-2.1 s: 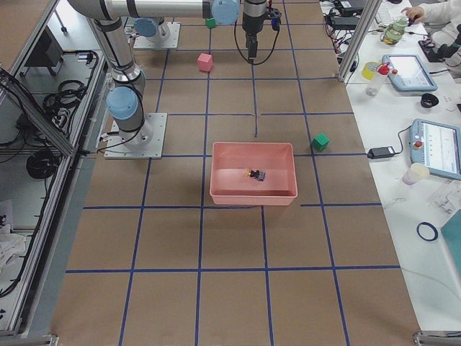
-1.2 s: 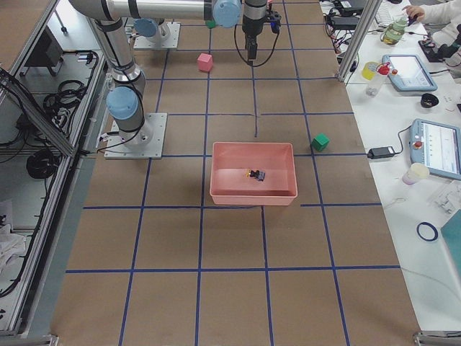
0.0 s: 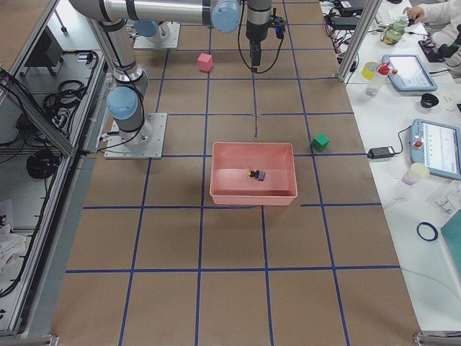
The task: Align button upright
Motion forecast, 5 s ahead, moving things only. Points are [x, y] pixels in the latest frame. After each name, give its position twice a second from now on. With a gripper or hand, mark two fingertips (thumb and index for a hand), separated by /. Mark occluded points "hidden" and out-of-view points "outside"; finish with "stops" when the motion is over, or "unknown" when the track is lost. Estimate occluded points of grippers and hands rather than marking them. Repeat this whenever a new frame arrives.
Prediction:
black push button with yellow cap: [256, 174] [256, 174] [256, 174] [256, 174] [256, 175] [257, 175] [259, 176] [262, 170] [267, 157] [273, 124] [278, 91]
operator's hand: [408, 10]/[403, 12] [415, 8]/[410, 11] [419, 8]/[415, 11] [420, 9]/[416, 12] [421, 9]/[417, 12] [422, 7]/[418, 11] [423, 6]/[419, 9] stops
robot's right gripper: [252, 57]/[254, 71] [259, 77]/[261, 93] [264, 114]/[264, 131] [262, 147]/[261, 164] [256, 162]/[255, 179] [255, 169]/[254, 184] [253, 173]/[253, 183] [257, 173]/[256, 180] [263, 157]/[262, 164] [276, 121]/[277, 127] [276, 89]/[277, 94]

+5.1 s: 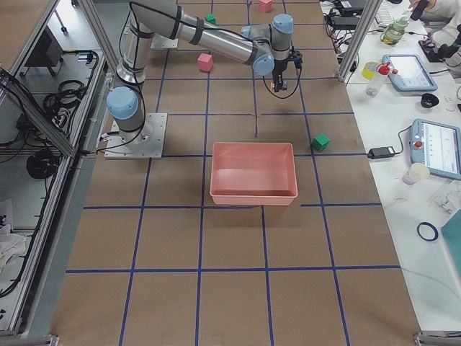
black push button with yellow cap: [279, 86] [276, 81] [272, 76] [270, 72] stops
operator's hand: [421, 3]/[417, 6] [422, 3]/[417, 6] [422, 3]/[418, 6] [422, 4]/[418, 6] [421, 4]/[417, 6] [418, 7]/[414, 11] [415, 11]/[410, 16] stops
robot's left gripper: outside outside outside outside outside outside outside/[251, 9] [251, 20]/[254, 29] [255, 35]/[258, 44] [258, 49]/[259, 59] [258, 59]/[260, 69]
robot's right gripper: [275, 88]/[276, 93] [272, 79]/[273, 84] [269, 72]/[270, 77] [267, 72]/[268, 77] [267, 63]/[271, 74] [266, 61]/[271, 72] [266, 67]/[270, 80] [260, 57]/[265, 70] [252, 55]/[255, 68] [242, 54]/[245, 67] [241, 54]/[245, 68]

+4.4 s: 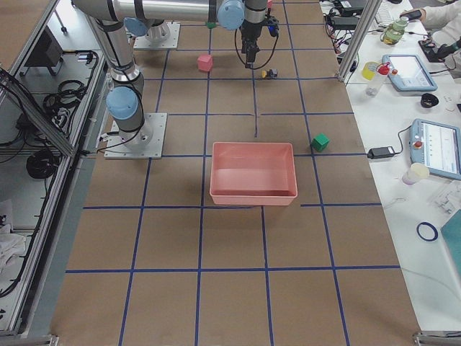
black push button with yellow cap: [269, 74] [269, 74] [269, 74] [269, 74] [270, 73] [271, 71] [272, 69] [267, 67] [261, 65] [256, 63] [254, 66]
robot's left gripper: [258, 46]/[260, 56] [258, 57]/[259, 67] [261, 64]/[264, 75] [265, 68]/[268, 78] [266, 70]/[268, 79] [268, 72]/[269, 76] [268, 67]/[269, 72] [265, 62]/[266, 67] [259, 58]/[260, 62] [252, 61]/[256, 63] [248, 66]/[254, 69]

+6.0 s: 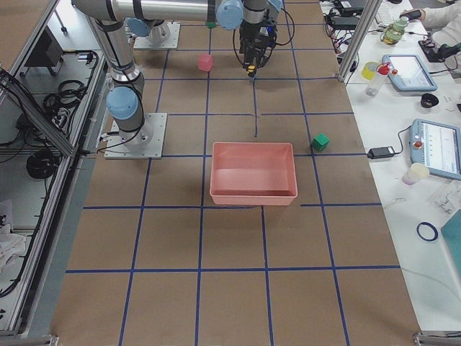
robot's left gripper: [249, 70]/[255, 73] [248, 70]/[254, 73] [248, 70]/[254, 73] [246, 68]/[258, 73] [251, 53]/[264, 59] [249, 28]/[256, 34] [245, 3]/[245, 11] outside outside stops

